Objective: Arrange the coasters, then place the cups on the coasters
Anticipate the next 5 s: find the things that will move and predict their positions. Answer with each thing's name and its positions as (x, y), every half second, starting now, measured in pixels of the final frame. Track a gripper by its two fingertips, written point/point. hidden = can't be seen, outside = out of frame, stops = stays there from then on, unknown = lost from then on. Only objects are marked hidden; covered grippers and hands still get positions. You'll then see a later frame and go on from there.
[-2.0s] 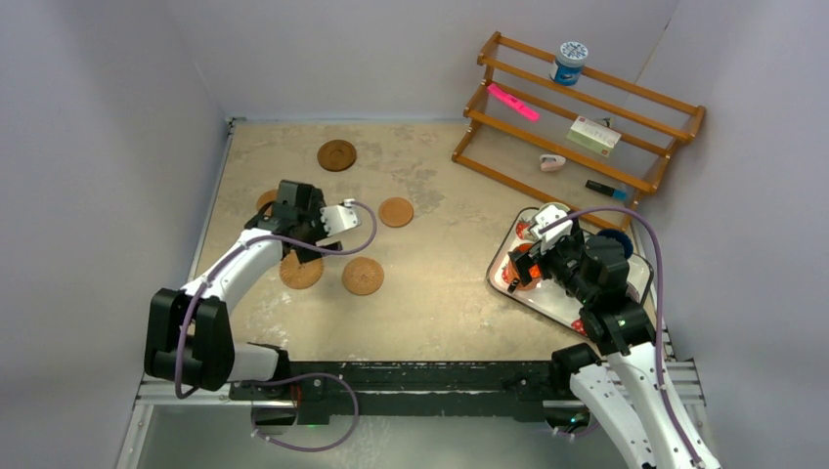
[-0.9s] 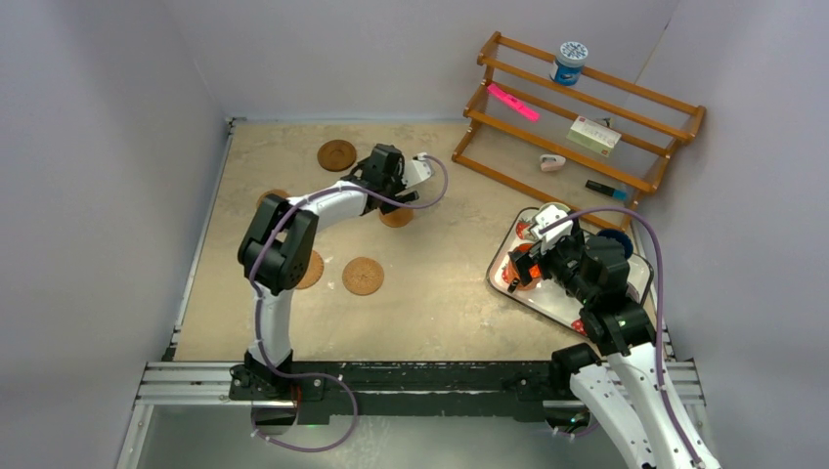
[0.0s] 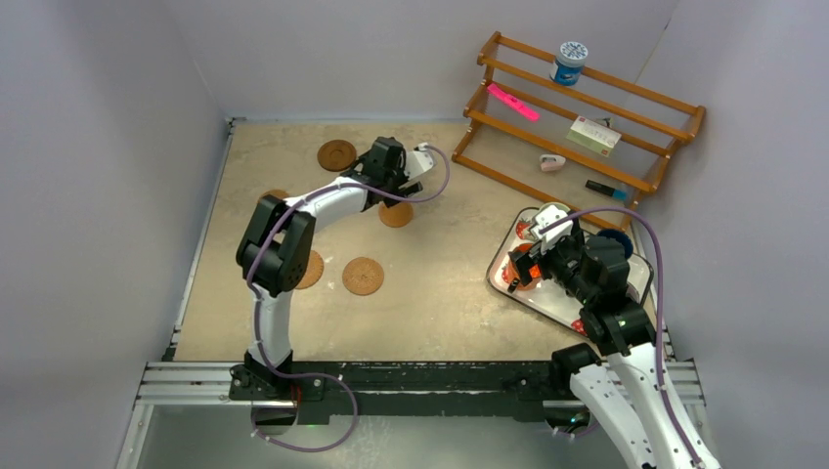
robot's left gripper: (376, 160)/(394, 190) (379, 171)/(394, 202) (374, 162)/(390, 191) (372, 154)/(391, 183) (363, 185)/(377, 220) (367, 233)/(372, 269) (370, 226)/(375, 262) (368, 221)/(374, 257) (350, 194)/(362, 231) (307, 231)/(318, 267) (297, 236)/(307, 271)

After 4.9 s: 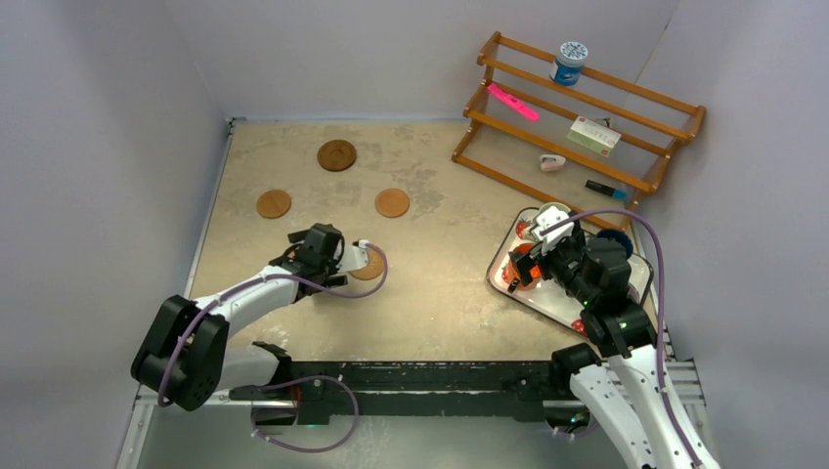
robot's left gripper: (299, 238)/(309, 273) (291, 232)/(302, 267) (285, 226)/(297, 259) (285, 220)/(298, 254) (233, 168)/(263, 191) (233, 166)/(263, 187) (245, 173)/(274, 194) (250, 166)/(278, 187) (257, 163)/(285, 184) (257, 162)/(285, 182) (254, 139)/(287, 161)

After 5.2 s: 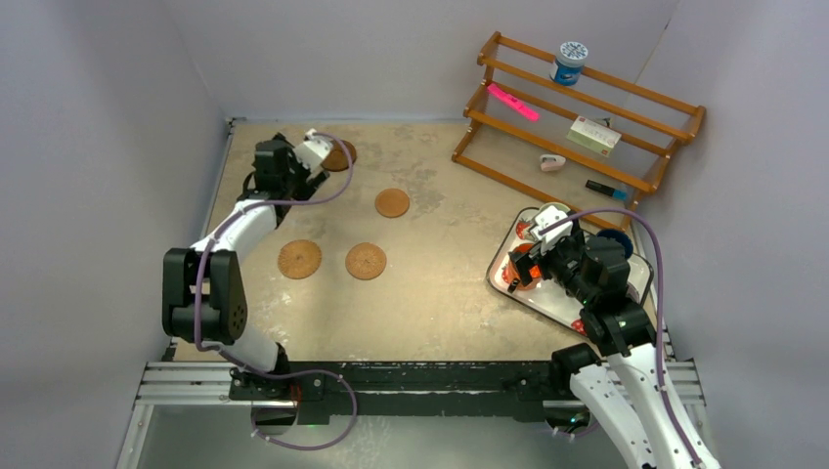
robot's left gripper: (273, 157)/(303, 181) (268, 179)/(303, 203) (274, 209)/(311, 235) (289, 223)/(322, 249) stops
robot's right gripper: (509, 251)/(544, 224) (513, 247)/(548, 222) (524, 253)/(561, 229) (519, 259)/(548, 231) (509, 269)/(535, 240) (518, 268)/(545, 244) (515, 272)/(540, 248) (518, 265)/(544, 240) stops

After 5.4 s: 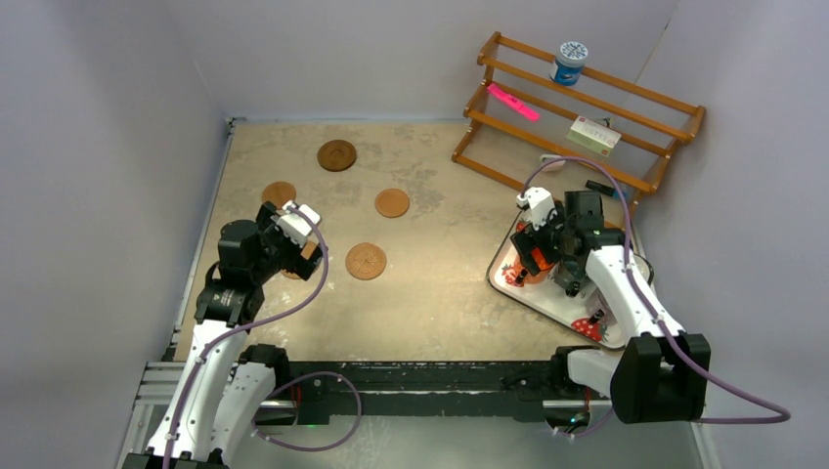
robot's left gripper: (287, 221)/(321, 248) (287, 221)/(321, 248) (286, 221)/(320, 247) (286, 221)/(320, 247) (287, 221)/(321, 248) (323, 209)/(349, 241) (400, 213)/(415, 251) (422, 218)/(431, 257) (445, 226)/(451, 264) (453, 225)/(460, 264) (464, 227)/(471, 264)
robot's right gripper: (522, 261)/(550, 239) (528, 259)/(556, 239) (527, 258)/(555, 237) (526, 257)/(553, 236) (523, 259)/(549, 238) (529, 261)/(553, 232) (540, 283)/(558, 247) (530, 291)/(543, 254) (508, 276)/(522, 239) (525, 281)/(535, 242) (519, 283)/(531, 247)

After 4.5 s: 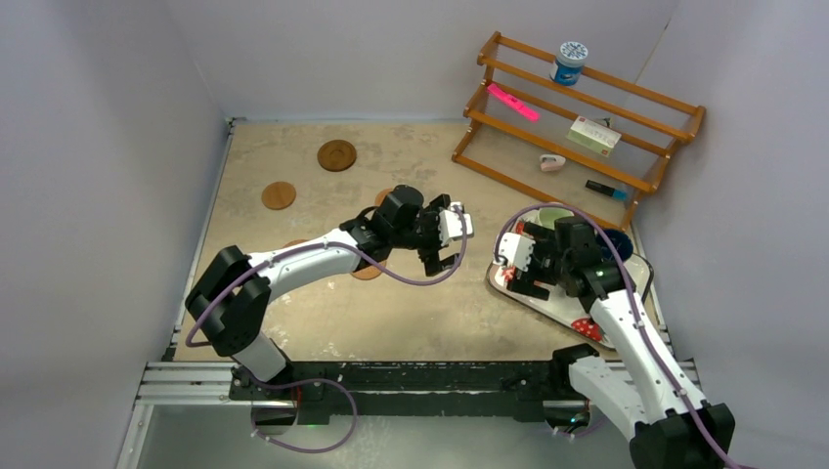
orange cup: (530, 260) (530, 260) (530, 260) (530, 260) (530, 260) (530, 260) (530, 260) (529, 261) (528, 263) (521, 253) (502, 219)
robot's left gripper: (453, 225)/(460, 264) (463, 226)/(471, 264) (476, 231)/(484, 267) (485, 225)/(494, 262) (496, 259)/(498, 296) (506, 252)/(508, 289) (514, 247)/(516, 283) (514, 252)/(515, 285) (511, 259)/(512, 273) (510, 264)/(510, 269) (484, 234)/(485, 239)
robot's right gripper: (524, 280)/(535, 242) (520, 284)/(531, 247) (500, 264)/(518, 229) (528, 246)/(559, 221) (555, 241)/(593, 226) (554, 244)/(592, 230) (560, 246)/(597, 233) (554, 252)/(590, 236) (552, 252)/(588, 236) (553, 253)/(589, 237) (555, 239)/(593, 223)

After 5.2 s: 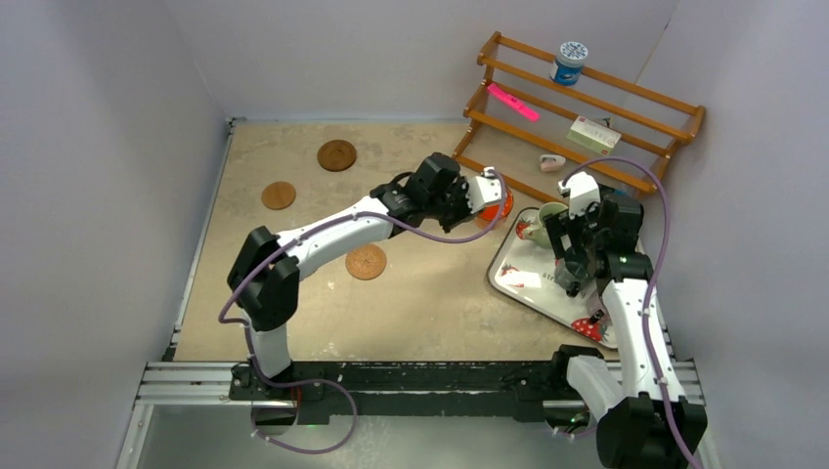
orange cup: (494, 205) (464, 186) (416, 164) (386, 137) (375, 124) (363, 117) (353, 121) (346, 128) (341, 136) (335, 134) (334, 132)
robot's left gripper: (471, 212)/(473, 218) (439, 195)/(442, 200) (398, 175)/(401, 179) (367, 148)/(372, 152) (362, 140)/(366, 143) (350, 133)/(355, 136) (333, 127)/(338, 129) (339, 140)/(343, 142) (334, 152)/(339, 154) (330, 149)/(335, 151) (327, 145)/(332, 146)
robot's right gripper: (555, 236)/(593, 220) (542, 237)/(578, 218) (541, 243)/(576, 220) (543, 247)/(579, 225) (546, 245)/(584, 224) (552, 244)/(593, 224) (552, 246)/(593, 227) stops

